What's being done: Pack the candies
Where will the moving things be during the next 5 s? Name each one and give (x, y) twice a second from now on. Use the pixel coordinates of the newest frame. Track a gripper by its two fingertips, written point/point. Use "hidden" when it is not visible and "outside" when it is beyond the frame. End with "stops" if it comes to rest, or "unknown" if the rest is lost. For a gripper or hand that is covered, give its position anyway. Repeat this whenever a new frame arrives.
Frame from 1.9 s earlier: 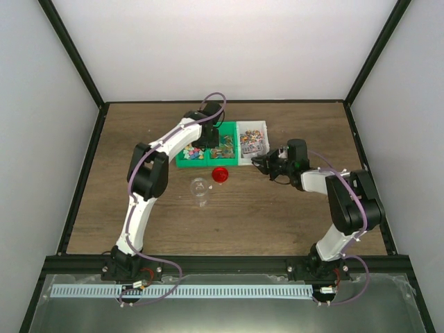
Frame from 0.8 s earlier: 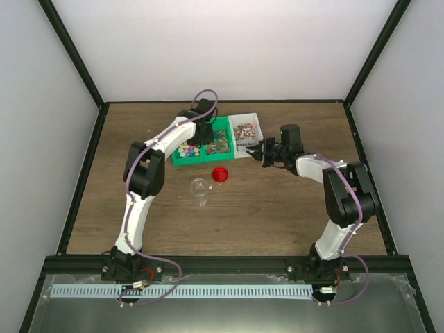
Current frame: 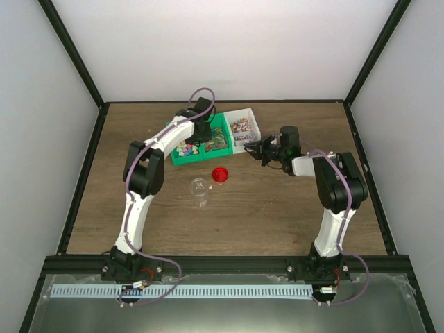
portion of pink swirl candies: (241, 126) (240, 125) (241, 126) (242, 130) (241, 129) (240, 127) (239, 126) (239, 126) (241, 130) (241, 130) (243, 135)
robot's right gripper: (246, 145)/(246, 147) (246, 151)/(246, 153) (248, 139)/(248, 141) (248, 143)/(248, 146) (247, 139)/(247, 141) (246, 135)/(247, 137) (246, 138)/(246, 140) (244, 133)/(244, 135) (245, 139)/(246, 141) (244, 144)/(245, 146) (246, 150)/(247, 152)

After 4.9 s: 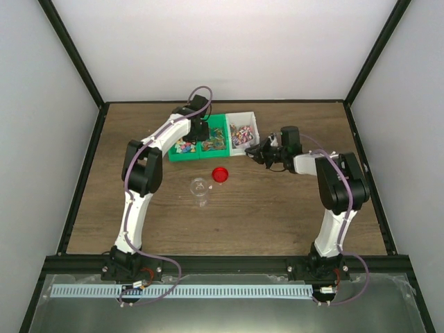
white slotted scoop: (246, 142) (248, 139) (250, 138) (252, 138) (253, 138) (254, 138) (257, 137) (257, 136) (257, 135) (257, 137) (254, 139)
portion of pink swirl candies: (243, 135) (246, 132) (249, 130) (251, 131) (252, 131) (252, 131) (255, 130) (255, 130) (254, 130) (254, 133) (251, 134)
robot's right gripper: (246, 151)/(246, 152) (248, 150)/(249, 151) (254, 150)/(255, 151) (255, 150)/(256, 152) (256, 152)/(257, 153) (256, 152)/(257, 153) (260, 151)/(261, 152) (260, 150)/(261, 151) (260, 148)/(261, 149) (261, 146)/(262, 147) (261, 151)/(262, 153)

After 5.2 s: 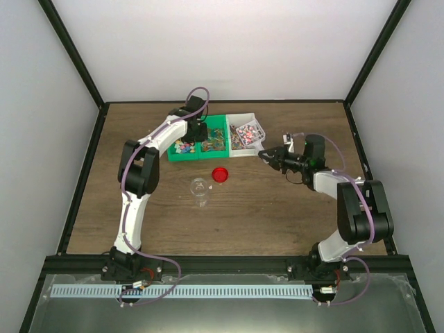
white slotted scoop: (253, 139) (250, 141) (245, 152) (237, 173) (230, 184) (229, 184) (225, 182) (223, 181) (221, 180) (221, 178) (218, 181)
portion of pink swirl candies: (250, 134) (245, 137) (240, 148) (231, 170) (223, 182) (223, 182) (217, 180) (216, 180) (214, 180) (213, 178) (208, 185)
robot's left gripper: (196, 139)/(200, 139) (196, 140)/(200, 139) (196, 140)/(200, 139) (195, 140)/(199, 139) (193, 141)/(199, 140) (190, 149)/(200, 147) (186, 145)/(197, 144) stops
robot's right gripper: (259, 153)/(260, 154) (259, 157)/(259, 158) (258, 171)/(258, 172) (252, 194)/(253, 195) (246, 201)/(247, 202) (244, 199)/(245, 200) (239, 197)/(240, 197) (236, 195)/(237, 195) (235, 192)/(237, 193) (232, 190)/(234, 190) (229, 193)/(231, 193)

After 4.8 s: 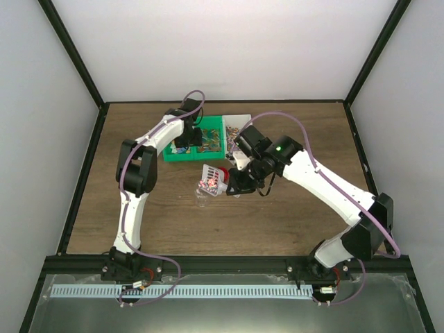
white slotted scoop: (217, 182) (219, 179) (220, 178) (220, 176) (218, 177) (217, 175) (219, 174) (220, 174) (218, 178) (216, 181) (222, 164)
portion of pink swirl candies: (209, 184) (207, 186) (207, 194) (206, 194) (204, 196) (203, 200) stops
robot's right gripper: (228, 193)/(231, 193) (228, 190)/(231, 190) (230, 190)/(233, 190) (229, 188)/(232, 188) (228, 189)/(230, 188) (228, 186)/(230, 185) (230, 186)/(233, 186) (232, 184)/(235, 184) (230, 189)/(232, 189) (226, 195)/(229, 194) (230, 186)/(232, 185)

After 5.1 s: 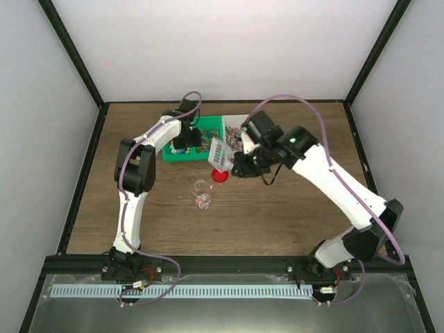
white slotted scoop: (224, 157) (223, 140) (217, 130) (216, 140) (213, 140) (210, 138) (212, 136) (218, 136) (220, 134) stops
robot's left gripper: (183, 147)/(196, 145) (182, 145)/(195, 143) (172, 134)/(192, 126) (184, 133)/(194, 125) (191, 124)/(194, 121) (199, 127)/(200, 123) (199, 123)/(201, 119) (204, 123)/(205, 119) (211, 127)/(211, 127) stops
robot's right gripper: (233, 173)/(236, 173) (232, 156)/(234, 157) (226, 145)/(227, 146) (227, 155)/(229, 156) (227, 155)/(228, 156) (224, 153)/(225, 154) (229, 150)/(230, 151) (234, 150)/(235, 151) (234, 148)/(235, 149) stops

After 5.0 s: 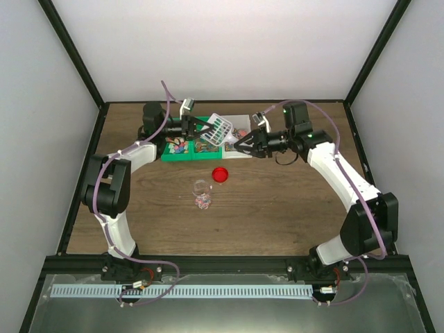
white slotted scoop: (222, 134) (222, 134) (225, 133) (231, 131) (223, 133) (215, 135) (212, 138) (207, 141) (207, 138) (210, 139) (212, 141)
robot's left gripper: (214, 128)/(214, 128) (214, 128)/(214, 128) (206, 127)/(207, 122) (162, 123)/(182, 117) (158, 135)/(179, 132) (160, 138)/(176, 135) (160, 140)/(170, 138) (157, 133)/(167, 132) (163, 139)/(164, 138) stops
robot's right gripper: (235, 146)/(238, 149) (238, 149)/(239, 150) (238, 147)/(239, 148) (239, 143)/(240, 145) (227, 142)/(227, 144) (217, 137)/(217, 140) (215, 139)/(215, 142) (211, 142)/(211, 144) (211, 139)/(211, 142) (215, 143)/(215, 145) (215, 137)/(215, 139)

